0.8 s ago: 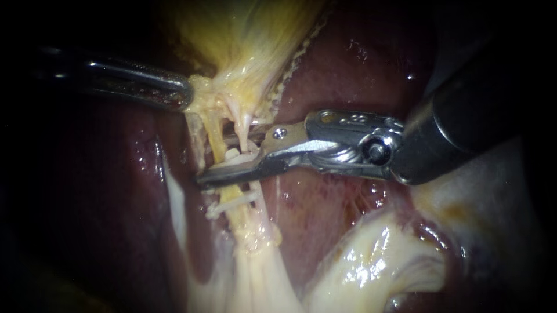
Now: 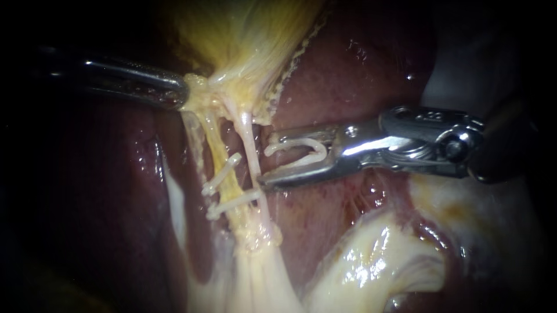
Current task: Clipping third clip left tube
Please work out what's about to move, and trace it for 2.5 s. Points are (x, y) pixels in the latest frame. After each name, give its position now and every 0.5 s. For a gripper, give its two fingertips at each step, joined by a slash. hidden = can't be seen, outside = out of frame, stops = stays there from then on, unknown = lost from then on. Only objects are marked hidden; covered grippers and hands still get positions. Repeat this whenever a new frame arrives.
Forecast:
white surgical clip: (294, 156) (282, 148) (256, 145) (253, 145) (241, 145) (222, 145)
right gripper (clip applier): (259, 183)/(268, 137) (243, 177)/(252, 130) (215, 173)/(226, 127) (215, 170)/(225, 128) (205, 168)/(215, 128) (186, 167)/(193, 131)

